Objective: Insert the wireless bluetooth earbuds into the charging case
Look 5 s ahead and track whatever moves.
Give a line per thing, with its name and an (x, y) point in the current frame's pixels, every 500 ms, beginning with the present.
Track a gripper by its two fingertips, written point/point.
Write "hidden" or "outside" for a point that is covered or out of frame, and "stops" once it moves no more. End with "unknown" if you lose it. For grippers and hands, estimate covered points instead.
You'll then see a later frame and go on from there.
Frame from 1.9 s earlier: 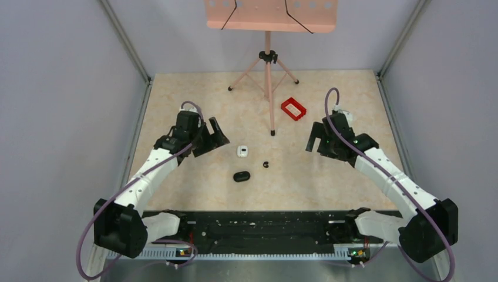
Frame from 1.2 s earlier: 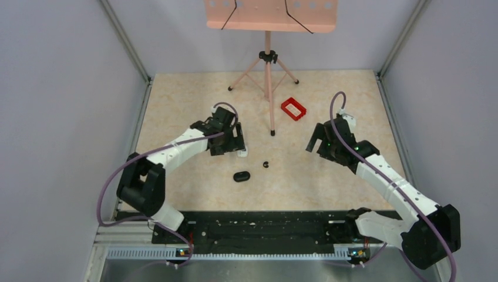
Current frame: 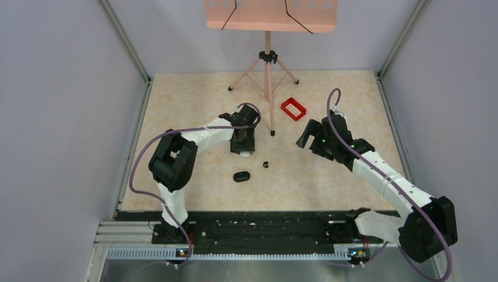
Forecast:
white charging case: (244, 152) hidden hidden hidden hidden (275, 150) (273, 150) (271, 151) (268, 156) stops
robot's left gripper: (241, 153)/(251, 153) (251, 149)/(261, 152) (258, 155)/(267, 159) (262, 150)/(271, 155) (257, 148)/(275, 158) (247, 140)/(266, 150) (246, 147)/(259, 149) (261, 150)/(266, 151) (268, 152)/(270, 152) (267, 154)/(270, 154) (267, 157)/(267, 157)
robot's right gripper: (297, 143)/(317, 151) (275, 140)/(285, 150) (267, 135)/(274, 146) (264, 144)/(269, 152) (264, 151)/(265, 153) (275, 147)/(276, 148) (275, 146)/(276, 146) (270, 151)/(270, 150) stops

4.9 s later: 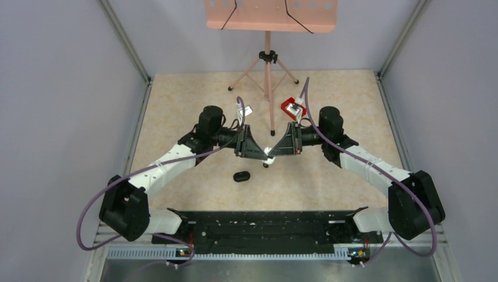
white charging case: (268, 156) (267, 153) (266, 148) (266, 143) (267, 138) stops
robot's left gripper: (266, 157)/(267, 157) (265, 153)/(266, 154) (263, 151)/(265, 151) (262, 146)/(263, 146) (265, 140)/(265, 140) (265, 139)/(265, 139) (263, 139)/(264, 139) stops
robot's right gripper: (268, 154)/(268, 153) (269, 150)/(270, 149) (270, 147)/(272, 147) (276, 144)/(280, 142) (276, 135)/(277, 133) (269, 137)/(269, 136) (267, 135)/(267, 135) (266, 136)/(265, 135) (263, 136)/(263, 136) stops

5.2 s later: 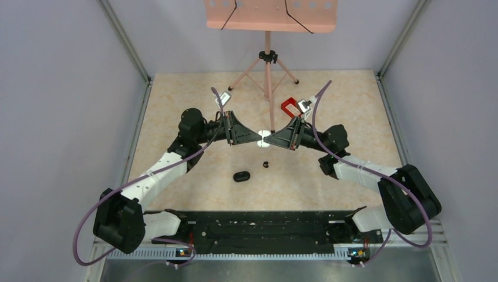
white charging case: (264, 139) (262, 139) (258, 142) (251, 148) (243, 155) (237, 157) (238, 156) (239, 155) (239, 153) stops
robot's left gripper: (261, 137)/(261, 137) (261, 138)/(261, 138) (258, 136)/(258, 136) (250, 148)/(252, 148) (240, 152)/(242, 151) (235, 155)/(237, 154) (236, 155)/(237, 154) (236, 153)/(238, 152) (237, 152)/(238, 151) stops
robot's right gripper: (264, 139)/(263, 139) (265, 140)/(263, 140) (266, 142)/(265, 144) (285, 137)/(297, 140) (277, 167)/(289, 166) (272, 162)/(281, 162) (341, 152)/(350, 157) (340, 159)/(347, 163) (339, 158)/(345, 161) (329, 152)/(335, 155) (335, 149)/(343, 152)

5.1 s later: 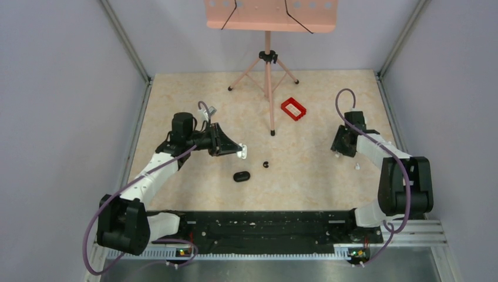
white charging case: (242, 151) (243, 151) (247, 152) (258, 153) (268, 153) (277, 153) (282, 153) (285, 153) (281, 158) (277, 164) (276, 164)
white earbud: (337, 155) (336, 155) (328, 156) (315, 156) (307, 158) (305, 159) (300, 156) (293, 154) (292, 159) (293, 163) (290, 165)
robot's left gripper: (240, 150)/(241, 149) (241, 150)/(242, 149) (243, 149)/(244, 148) (258, 153)/(259, 152) (267, 151)/(268, 150) (276, 151)/(277, 150) (280, 150)/(282, 149) (283, 151)/(284, 151) (281, 158)/(282, 158) (276, 161)/(277, 161) (275, 161)/(277, 161)
robot's right gripper: (334, 150)/(343, 153) (335, 154)/(340, 156) (331, 154)/(334, 155) (313, 156)/(315, 157) (305, 157)/(307, 159) (304, 157)/(306, 159) (301, 152)/(302, 154) (291, 153)/(292, 155) (289, 156)/(291, 158) (291, 161)/(293, 161) (289, 162)/(291, 163)

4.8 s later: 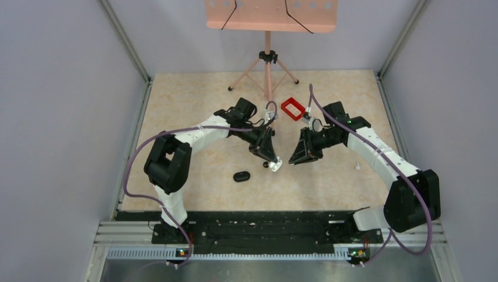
white earbud: (292, 164) (286, 166) (284, 167) (283, 167) (282, 167) stops
robot's right gripper: (290, 163)/(291, 163) (285, 165)/(287, 166) (282, 167)/(284, 167) stops

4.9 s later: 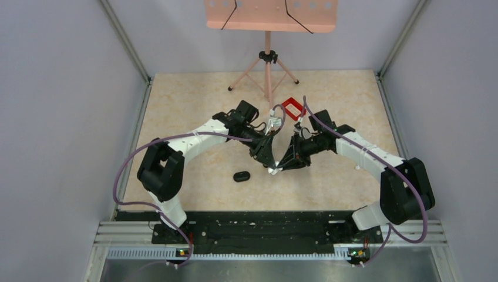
robot's left gripper: (275, 167)/(275, 168) (275, 167)/(275, 168) (276, 166)/(276, 167) (274, 174)/(275, 175) (274, 172)/(275, 172) (280, 165)/(281, 165) (281, 162)/(282, 161) stops
robot's right gripper: (279, 167)/(280, 168) (279, 166)/(281, 168) (280, 165)/(282, 167) (282, 160)/(286, 163) (284, 157)/(288, 161) (288, 150)/(293, 152) (291, 152)/(292, 152) (289, 153)/(290, 153) (287, 155)/(287, 155) (286, 157)/(289, 157) (287, 160)/(290, 160)

